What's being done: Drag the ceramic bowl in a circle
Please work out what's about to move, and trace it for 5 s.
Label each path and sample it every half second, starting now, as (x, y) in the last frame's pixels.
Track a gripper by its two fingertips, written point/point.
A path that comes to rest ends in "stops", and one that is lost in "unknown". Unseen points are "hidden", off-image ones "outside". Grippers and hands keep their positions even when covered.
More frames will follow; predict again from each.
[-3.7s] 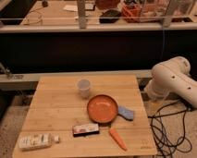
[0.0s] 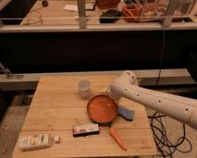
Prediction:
robot's right gripper: (118, 104)/(101, 93) (116, 102)/(104, 95) (111, 99)/(107, 97) (111, 98)/(109, 98) (118, 101)/(112, 97) (134, 108)/(119, 100) (132, 106)/(117, 99) (124, 101)/(110, 95) (120, 99)/(105, 95) (117, 102)/(103, 98) (116, 102)/(103, 99)

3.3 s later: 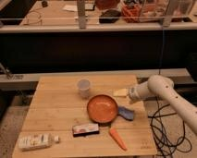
orange ceramic bowl: (102, 109) (102, 109) (102, 109) (102, 109) (102, 109) (101, 110) (100, 110) (99, 109) (99, 109) (99, 108) (99, 107)
robot's right gripper: (129, 103)/(114, 97) (122, 99)/(107, 95) (119, 101)/(104, 97) (116, 102)/(103, 99) (116, 102)/(103, 99) (115, 102)/(105, 99) (113, 102)/(106, 100) (110, 102)/(109, 101) (109, 102)/(108, 102) (108, 101)/(107, 100) (108, 100)/(107, 99)

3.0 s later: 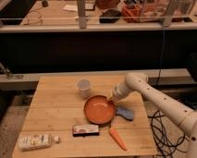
orange ceramic bowl: (100, 110) (99, 109) (99, 109) (99, 108) (99, 107) (98, 106) (98, 105) (98, 105) (98, 104) (97, 103) (97, 102)
translucent plastic cup: (84, 88) (84, 88) (83, 87) (83, 87) (83, 86) (82, 85) (82, 85) (82, 84) (82, 84) stops
robot's right gripper: (113, 102)/(106, 100) (110, 102)/(109, 101) (109, 102)/(108, 102) (108, 101)/(107, 100) (108, 100)/(107, 99) (109, 99)/(108, 99) (109, 100)/(108, 100) (111, 102)/(109, 102) (112, 104)/(111, 103) (112, 105)/(111, 105) (112, 105)/(111, 105)

